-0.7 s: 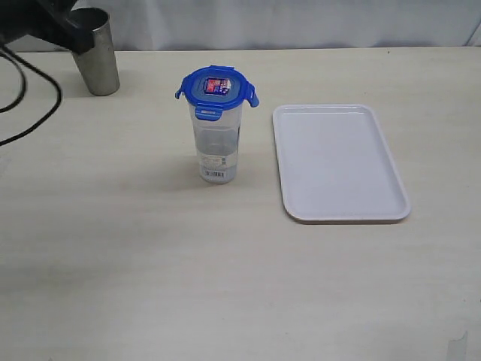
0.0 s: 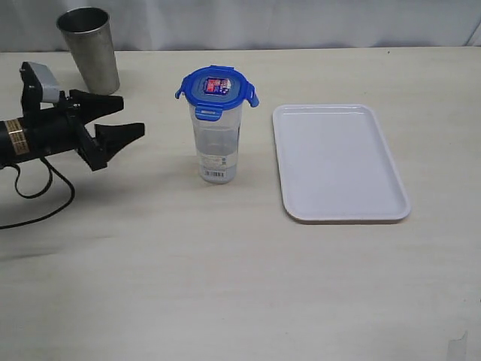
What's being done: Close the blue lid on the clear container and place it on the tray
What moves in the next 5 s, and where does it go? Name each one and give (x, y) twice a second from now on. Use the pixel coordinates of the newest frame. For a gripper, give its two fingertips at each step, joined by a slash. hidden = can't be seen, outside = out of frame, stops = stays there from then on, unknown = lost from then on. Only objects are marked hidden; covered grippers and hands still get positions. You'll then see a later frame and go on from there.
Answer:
robot's left gripper: (135, 123)/(148, 143) (191, 127)/(209, 166) (219, 127)/(236, 170) (227, 132)/(244, 179) (228, 131)/(244, 178) (240, 131)/(258, 179) (242, 135)/(256, 171) (241, 139)/(255, 171) stops
robot's right gripper: outside outside outside outside outside outside outside outside outside (321, 33)/(347, 11) (209, 131)/(222, 99)

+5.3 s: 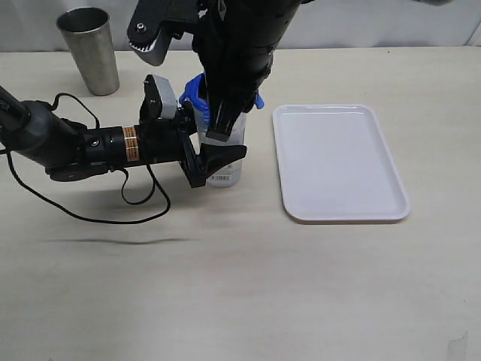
clear container with blue lid: (222, 127) (222, 127) (222, 127) (222, 127) (222, 127) (222, 127) (221, 127) (218, 122) (215, 119) stops
robot's left gripper: (242, 141)/(256, 173) (242, 141)/(256, 173) (242, 142)/(256, 173) (242, 142)/(256, 173) (242, 142)/(256, 174) (242, 142)/(256, 174) (242, 142)/(256, 174) (239, 138)/(253, 169) (236, 136)/(252, 166) stops
robot's right gripper: (213, 131)/(224, 99) (211, 148)/(220, 117) (213, 152)/(221, 122) (215, 146)/(222, 114) (214, 140)/(221, 108) (213, 143)/(220, 112) (219, 147)/(223, 119) (218, 152)/(220, 125) (215, 151)/(216, 125) stops

